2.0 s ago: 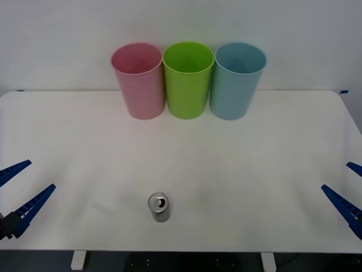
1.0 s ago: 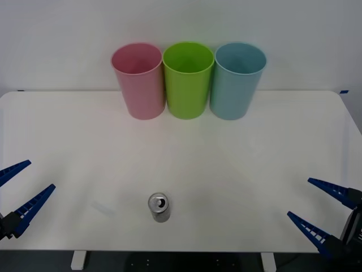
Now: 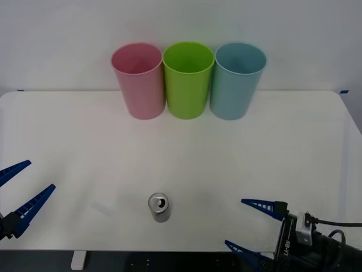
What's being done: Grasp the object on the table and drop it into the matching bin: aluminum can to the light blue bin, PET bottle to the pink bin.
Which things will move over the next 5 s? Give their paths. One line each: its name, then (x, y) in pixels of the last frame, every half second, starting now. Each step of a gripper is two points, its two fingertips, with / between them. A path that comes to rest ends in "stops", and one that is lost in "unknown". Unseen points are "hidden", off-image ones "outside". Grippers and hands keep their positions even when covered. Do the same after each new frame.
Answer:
aluminum soda can: (159, 207) (159, 207) (159, 207) (159, 207) (159, 207) (159, 207) (159, 207) (161, 204) (167, 199) (184, 187) (211, 163)
robot's right gripper: (227, 240)/(242, 202) (204, 233)/(222, 198) (186, 230)/(207, 198) (169, 229)/(191, 197) (155, 227)/(177, 196) (144, 221)/(166, 191) (143, 219)/(164, 190) (153, 205)/(157, 200) (162, 197)/(162, 196) (179, 183)/(180, 183) (205, 159)/(206, 158)

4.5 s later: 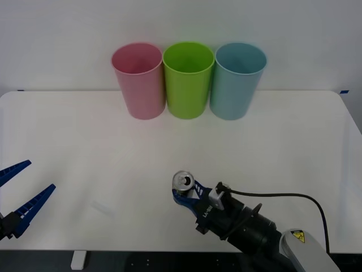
aluminum soda can: (183, 188) (209, 165) (240, 137) (266, 107) (269, 74) (263, 53) (257, 41) (251, 32) (251, 32) hidden hidden
robot's right gripper: (178, 185)/(179, 184) (203, 161)/(204, 160) (234, 132)/(234, 131) (262, 102)/(263, 101) (263, 67)/(264, 67) (256, 43)/(257, 42) (250, 32)/(251, 32) (246, 29)/(247, 29) (242, 30)/(252, 28) (233, 31)/(261, 26) (236, 34)/(263, 29)

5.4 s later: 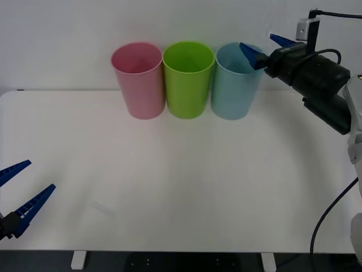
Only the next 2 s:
robot's right gripper: (243, 46)/(270, 38) (250, 81)/(277, 69) (261, 130)/(286, 111) (277, 172)/(301, 144) (294, 204)/(315, 172)

